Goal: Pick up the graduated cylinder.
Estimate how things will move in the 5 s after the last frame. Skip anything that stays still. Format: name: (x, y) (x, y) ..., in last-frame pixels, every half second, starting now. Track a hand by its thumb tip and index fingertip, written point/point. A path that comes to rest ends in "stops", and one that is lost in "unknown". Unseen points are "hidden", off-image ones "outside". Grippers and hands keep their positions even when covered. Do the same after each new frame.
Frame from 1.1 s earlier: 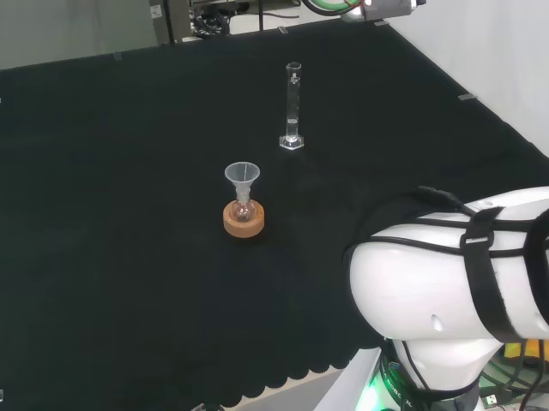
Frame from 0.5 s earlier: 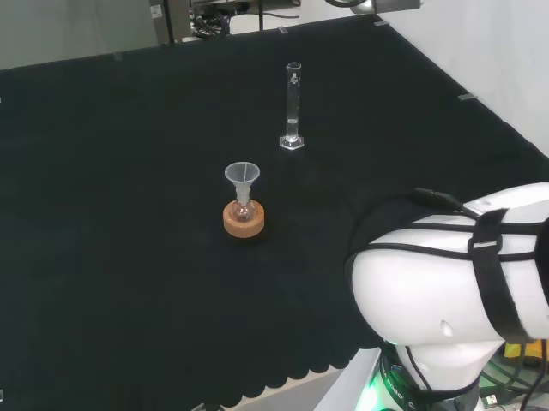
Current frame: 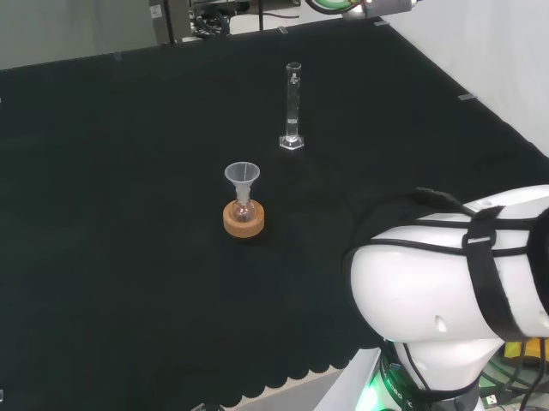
robot hand: outside outside (287, 9)/(292, 0) (319, 16)/(326, 0) (321, 30)/(328, 9) (313, 45)/(319, 20) (307, 60)/(312, 31) (308, 76)/(312, 44) (305, 91)/(305, 60) (300, 100)/(297, 70) (295, 103)/(291, 73)

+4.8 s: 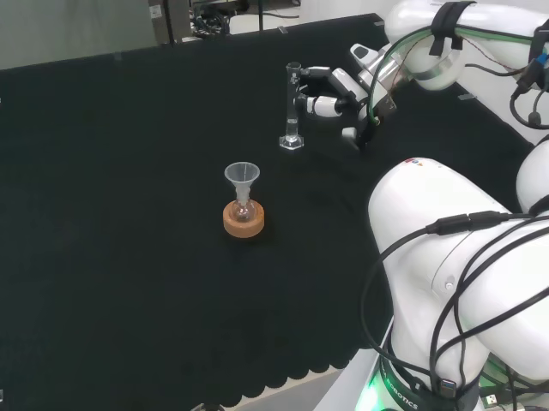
clear graduated cylinder: (293, 106) (293, 106) (293, 106) (293, 106) (292, 106) (292, 104) (292, 103) (295, 98) (300, 93) (307, 93) (314, 95)
robot hand: (298, 103)/(294, 73) (290, 104)/(287, 73) (287, 109)/(283, 78) (286, 112)/(282, 83) (287, 111)/(283, 86) (286, 110)/(283, 88) (284, 108)/(282, 90) (287, 102)/(285, 87) (292, 97)/(289, 82) (298, 98)/(294, 83) (305, 100)/(301, 85)

